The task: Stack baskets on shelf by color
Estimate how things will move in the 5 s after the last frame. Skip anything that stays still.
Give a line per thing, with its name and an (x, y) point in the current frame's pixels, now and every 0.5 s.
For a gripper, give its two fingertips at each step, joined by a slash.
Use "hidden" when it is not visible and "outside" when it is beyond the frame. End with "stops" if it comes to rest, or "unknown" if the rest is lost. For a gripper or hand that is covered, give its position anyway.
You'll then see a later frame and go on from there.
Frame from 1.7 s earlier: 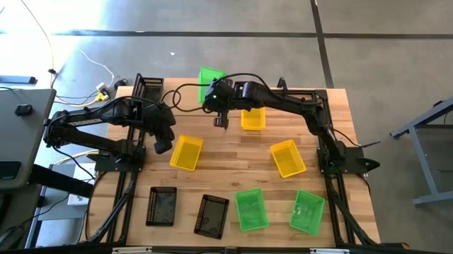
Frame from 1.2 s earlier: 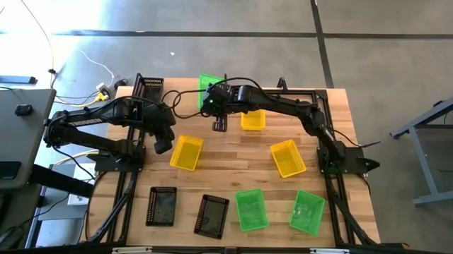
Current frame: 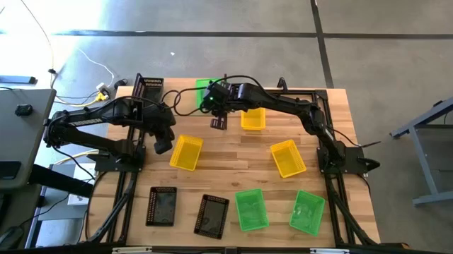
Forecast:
yellow plastic basket: (186, 152) (186, 152) (186, 152) (186, 152) (186, 152) (186, 152) (186, 152) (186, 152) (183, 155) (180, 151) (181, 134)
robot's left gripper: (171, 132)/(172, 135) (171, 132)/(172, 135) (171, 144)/(171, 147) (175, 151)/(174, 158) (183, 161)/(181, 167) (185, 165)/(184, 171) (185, 164)/(184, 170) (184, 168)/(184, 169) (185, 170)/(185, 170) (178, 168)/(178, 168) (180, 149)/(180, 149)
robot's right gripper: (213, 109)/(214, 106) (212, 107)/(213, 104) (214, 103)/(216, 100) (223, 92)/(224, 90) (238, 81)/(239, 78) (242, 83)/(244, 80) (244, 85)/(246, 82) (246, 85)/(247, 82) (247, 86)/(248, 83) stops

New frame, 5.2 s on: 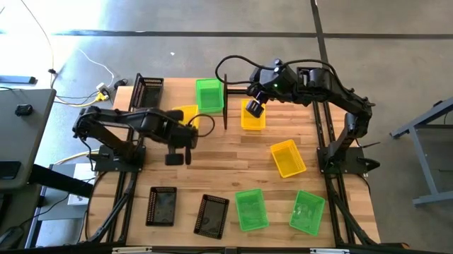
yellow plastic basket: (183, 123) (178, 102) (175, 89) (176, 91) (177, 92) stops
robot's left gripper: (182, 140)/(182, 140) (179, 119)/(179, 119) (174, 104)/(174, 104) (178, 106)/(178, 106) (178, 106)/(178, 107) (179, 105)/(179, 109) (178, 104)/(177, 109) (177, 110)/(177, 115) (188, 119)/(188, 125) (188, 132)/(188, 138) (186, 141)/(186, 146)
robot's right gripper: (248, 88)/(250, 85) (250, 89)/(252, 86) (250, 88)/(252, 86) (250, 88)/(252, 85) (250, 89)/(252, 86) (250, 89)/(251, 86) (249, 91)/(251, 88) (257, 103)/(259, 101) (256, 136)/(258, 133) (251, 179)/(251, 176) (255, 204)/(255, 200)

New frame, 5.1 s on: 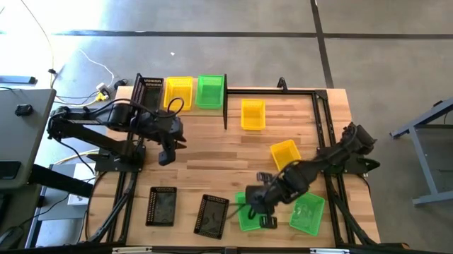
green plastic basket: (251, 210) (251, 210) (251, 210) (251, 210) (243, 205) (224, 175) (219, 142) (214, 108) (210, 82) stops
robot's left gripper: (186, 142)/(186, 147) (185, 146)/(185, 151) (185, 146)/(184, 151) (180, 144)/(180, 149) (178, 140)/(178, 145) (172, 132)/(174, 137) (172, 133)/(174, 138) (173, 133)/(174, 138) (175, 128)/(177, 132) (174, 123)/(177, 127) (174, 122)/(177, 126)
robot's right gripper: (256, 210)/(256, 205) (262, 231)/(261, 224) (261, 233)/(260, 226) (261, 228)/(261, 227) (250, 222)/(250, 222) (230, 192)/(230, 192) (216, 151)/(216, 151) (217, 118)/(217, 118) (216, 101)/(216, 101) stops

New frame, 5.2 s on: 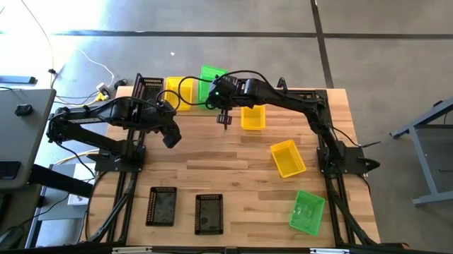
robot's left gripper: (174, 122)/(177, 126) (174, 122)/(177, 126) (174, 122)/(177, 126) (175, 132)/(177, 136) (173, 151)/(173, 156) (163, 170)/(163, 175) (153, 187)/(151, 195) (155, 207)/(152, 215) (158, 215)/(156, 223) (159, 223)/(157, 231) (159, 223)/(157, 230)
robot's right gripper: (219, 102)/(219, 102) (217, 102)/(218, 98) (220, 93)/(221, 89) (229, 96)/(231, 92) (226, 113)/(228, 109) (224, 127)/(227, 124) (229, 132)/(231, 128) (234, 134)/(236, 130) stops

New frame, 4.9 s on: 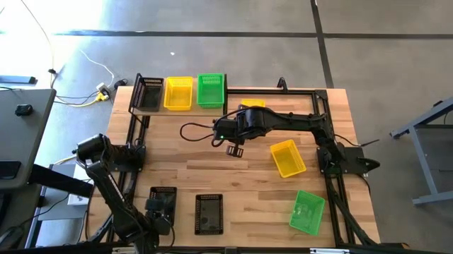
black plastic basket: (161, 206) (161, 206) (164, 206) (164, 184) (161, 156) (157, 131) (153, 108) (149, 92) (144, 87) (147, 90) (148, 92)
robot's left gripper: (158, 224)/(157, 231) (158, 225)/(158, 227) (159, 225)/(159, 225) (159, 206)/(159, 206) (152, 173)/(152, 173) (158, 146)/(158, 146) (154, 123)/(154, 123) (144, 109)/(144, 109) (137, 104)/(137, 104) (140, 105)/(140, 105) (142, 105)/(142, 105)
robot's right gripper: (234, 134)/(235, 130) (234, 134)/(235, 130) (235, 134)/(236, 129) (236, 129)/(237, 124) (236, 126)/(238, 121) (236, 124)/(238, 120) (236, 121)/(238, 117) (237, 117)/(239, 112) (237, 112)/(239, 108) stops

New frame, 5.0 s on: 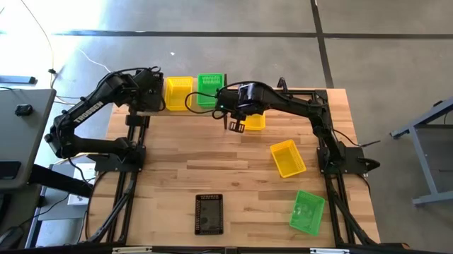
robot's left gripper: (142, 105)/(142, 105) (142, 102)/(142, 105) (142, 99)/(142, 106) (144, 91)/(146, 98) (145, 97)/(150, 102) (145, 98)/(150, 102) (148, 100)/(153, 103) (149, 100)/(154, 103) (152, 103)/(157, 106) (154, 100)/(159, 104) (163, 102)/(168, 106)
robot's right gripper: (236, 111)/(238, 106) (236, 111)/(238, 106) (236, 111)/(238, 107) (236, 111)/(238, 107) (236, 111)/(238, 107) (236, 111)/(238, 107) (236, 111)/(238, 107) (238, 112)/(239, 107) (239, 113)/(240, 109) (243, 103)/(245, 99) (253, 95)/(256, 92)

